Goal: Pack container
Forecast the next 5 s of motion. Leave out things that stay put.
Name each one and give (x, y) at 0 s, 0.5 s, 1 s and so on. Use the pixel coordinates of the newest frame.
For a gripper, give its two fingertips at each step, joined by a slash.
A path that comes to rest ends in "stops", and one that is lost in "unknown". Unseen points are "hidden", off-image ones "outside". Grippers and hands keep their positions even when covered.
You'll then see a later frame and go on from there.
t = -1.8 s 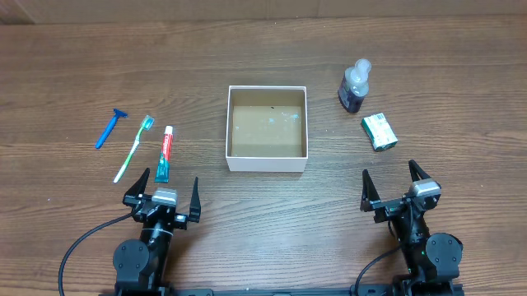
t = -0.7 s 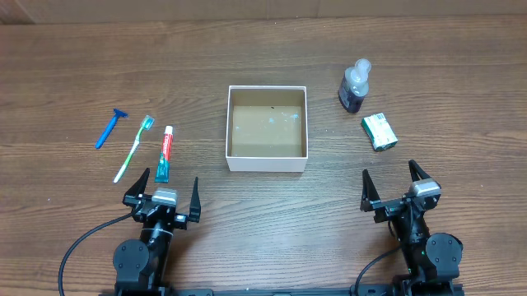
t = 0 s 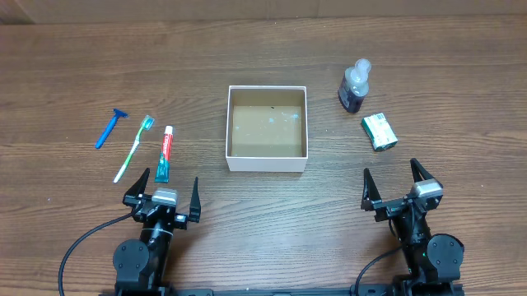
clear pump bottle with dark liquid: (355, 86) (355, 86) (355, 86) (355, 86) (355, 86) (355, 86) (354, 87) (362, 58) (291, 75) (263, 104) (254, 104)
robot's right gripper: (367, 170)/(411, 160) (378, 173)/(426, 164) (390, 136)/(441, 133) (358, 73)/(399, 73) (348, 71)/(385, 64) (344, 71)/(371, 66) (355, 66)/(362, 65) (372, 39)/(380, 39) (300, 45)/(308, 46) (266, 83)/(274, 84) (258, 79)/(265, 80)

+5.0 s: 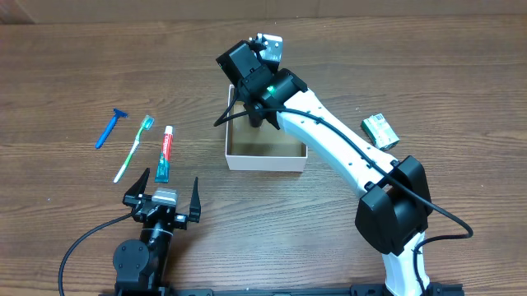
green and white soap pack: (380, 132) (380, 132) (380, 132) (380, 132) (380, 132) (380, 132) (379, 132) (374, 129) (368, 126) (340, 79) (293, 78)
robot's right gripper: (258, 79)/(265, 80) (253, 80)/(261, 81) (245, 85)/(262, 87) (219, 77)/(245, 77) (326, 42)/(369, 57) (367, 91)/(407, 102) (368, 124)/(405, 126) (366, 140)/(393, 140) (360, 136)/(378, 135) (343, 71)/(363, 73) (266, 84)/(287, 85)

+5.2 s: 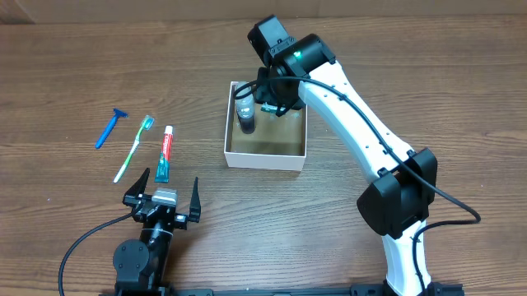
green and white soap pack: (274, 97) (279, 110) (281, 117) (284, 121) stops
robot's left gripper: (149, 172)/(194, 179) (149, 172)/(194, 179) (149, 172)/(194, 179) (149, 172)/(194, 179) (149, 172)/(194, 179) (141, 172)/(187, 177) (137, 158)/(187, 165) (153, 124)/(195, 133) (151, 145)/(185, 145) (154, 145)/(179, 144) (164, 151)/(173, 150)
robot's right gripper: (267, 98)/(287, 100) (274, 114)/(292, 116) (274, 119)/(292, 120) (269, 108)/(298, 109) (365, 36)/(413, 51) (511, 43)/outside stops

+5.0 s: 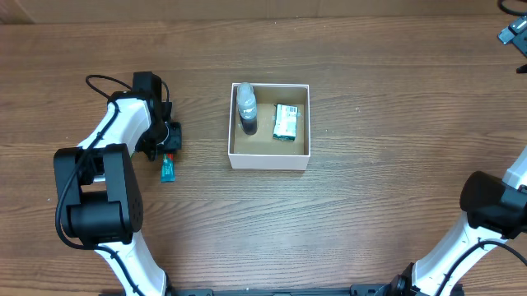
toothpaste tube: (169, 155) (165, 119) (233, 95) (275, 127) (275, 136) (275, 145) (274, 149) (274, 153) stops
robot's left gripper: (164, 151)/(173, 150) (164, 115)/(168, 115) (254, 94)/(256, 97) (278, 128)/(278, 131) (281, 133)/(281, 135) (281, 138)/(281, 141) (277, 148)/(277, 152) (278, 144)/(278, 154) (286, 121)/(287, 138) (153, 70)/(198, 86) (116, 127)/(151, 119)

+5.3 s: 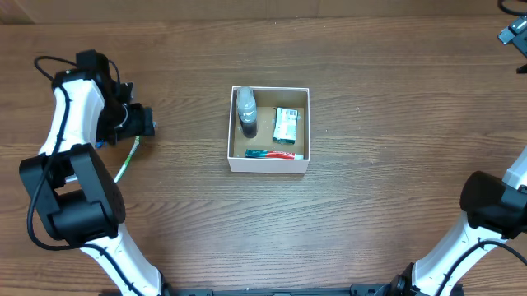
green and white toothbrush: (134, 149) (134, 149) (154, 118) (174, 87) (199, 70) (247, 112) (276, 127) (277, 133) (275, 132) (271, 131) (266, 134)
robot's left gripper: (120, 137)/(152, 132) (124, 150)/(153, 146) (136, 149)/(144, 148) (151, 148)/(153, 148) (217, 62)/(219, 63) (261, 117)/(261, 118) (280, 124)/(280, 126) (277, 132)/(277, 133) (270, 128)/(270, 129) stops

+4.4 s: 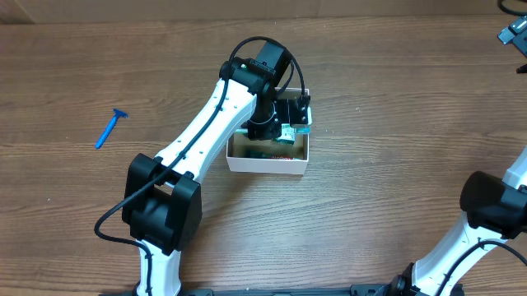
blue razor: (110, 128) (110, 128) (110, 128) (110, 128) (110, 128) (110, 128) (110, 128) (124, 133) (146, 118) (181, 94) (254, 96)
robot's left gripper: (270, 128)/(271, 129) (270, 127)/(270, 128) (269, 121)/(273, 131) (224, 37)/(254, 65) (101, 77)/(142, 78) (91, 111)/(130, 111) (101, 116)/(137, 119) (123, 122)/(138, 123) (145, 129)/(146, 128) (181, 63)/(182, 63) (276, 105)/(277, 106)

